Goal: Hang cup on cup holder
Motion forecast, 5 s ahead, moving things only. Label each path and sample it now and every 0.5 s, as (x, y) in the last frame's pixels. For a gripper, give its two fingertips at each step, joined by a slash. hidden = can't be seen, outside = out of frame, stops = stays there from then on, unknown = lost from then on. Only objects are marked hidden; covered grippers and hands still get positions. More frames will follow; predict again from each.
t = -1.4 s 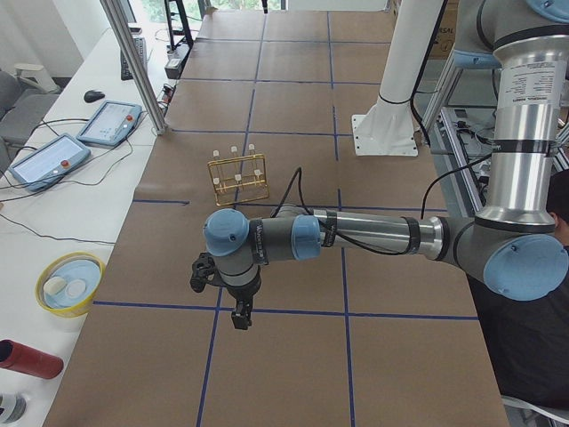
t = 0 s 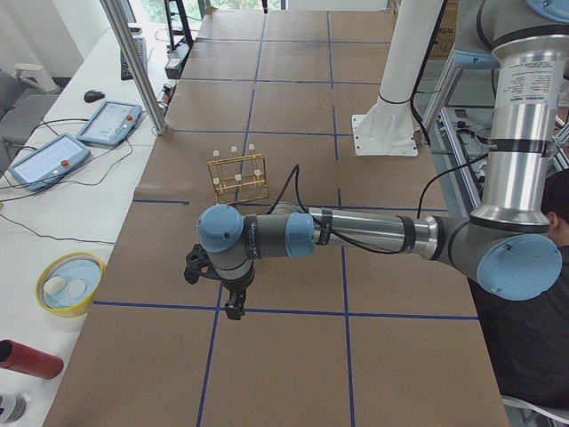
robot's left gripper: (241, 313)/(249, 280) (227, 306)/(238, 273) (224, 302)/(234, 270) (218, 293)/(227, 261) (207, 271)/(215, 241) (215, 230)/(221, 204) (226, 205)/(231, 183) (229, 208)/(236, 184) (238, 212)/(241, 189) (251, 224)/(251, 200) (257, 237)/(256, 214)

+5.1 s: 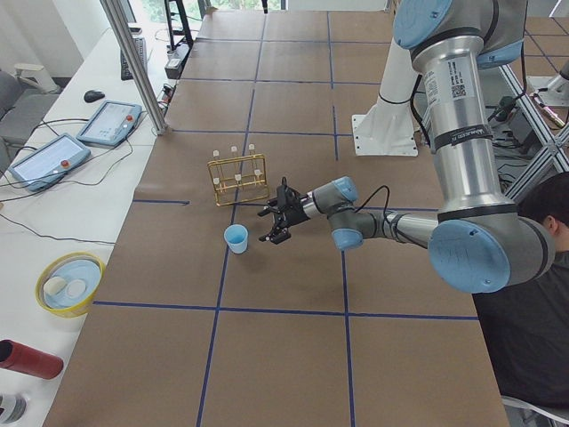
robot's left gripper: (259, 239)/(258, 217) (261, 246)/(261, 225) (256, 248)/(256, 227) (245, 247)/(245, 226) (238, 249)/(238, 228) (232, 249)/(232, 229) (230, 251)/(229, 230) (229, 252)/(229, 234) stops

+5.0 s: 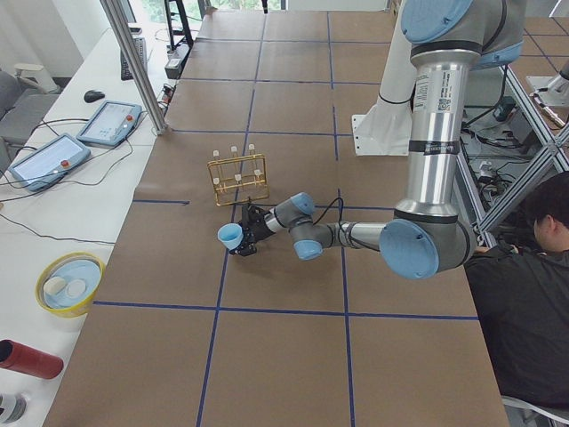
light blue cup: (231, 237) (233, 221) (234, 205) (236, 189) (241, 184) (245, 180) (248, 175) (253, 169) (259, 163) stops
robot's left gripper: (230, 253)/(230, 238) (224, 245)/(224, 229) (224, 221)/(227, 207) (229, 207)/(235, 195) (232, 200)/(239, 193) (236, 193)/(244, 193) (235, 181)/(241, 191) (240, 164)/(243, 182) (248, 152)/(249, 173) (253, 154)/(253, 174) (253, 155)/(252, 174)

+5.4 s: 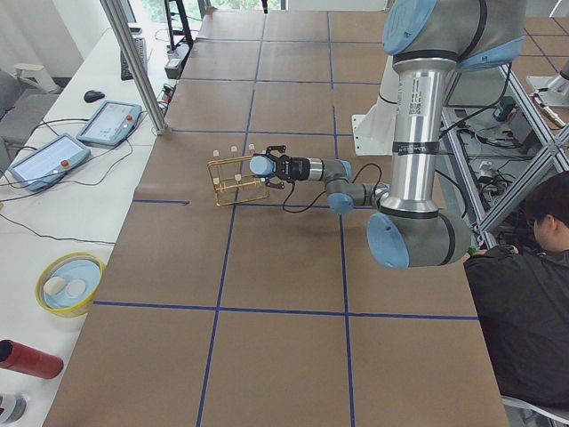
light blue cup: (262, 165) (262, 167) (261, 168) (260, 169) (260, 170) (260, 174) (259, 178) stops
robot's left gripper: (253, 156)/(252, 175) (252, 157)/(252, 176) (252, 158)/(251, 177) (251, 159)/(251, 177) (252, 161)/(251, 179) (252, 161)/(251, 179) (254, 158)/(253, 183) (255, 156)/(254, 182) (258, 159)/(256, 186) (261, 166)/(259, 191) (262, 170)/(262, 182)

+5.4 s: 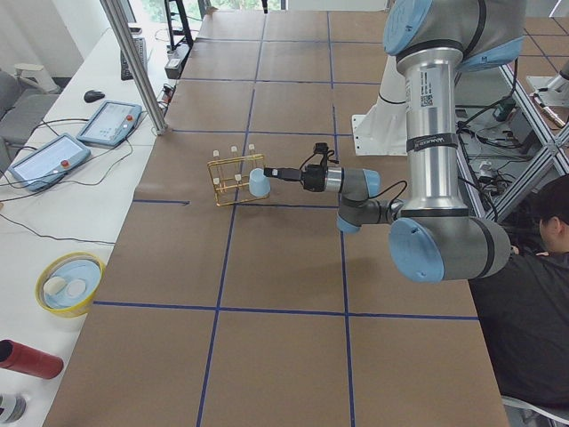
robot's left gripper: (263, 171)/(265, 174) (263, 171)/(271, 165) (262, 184)/(276, 171) (254, 207)/(269, 192) (259, 237)/(274, 219) (258, 262)/(269, 240) (237, 275)/(248, 250) (242, 298)/(252, 269) (254, 305)/(263, 275) (255, 310)/(264, 279) (252, 313)/(260, 281)

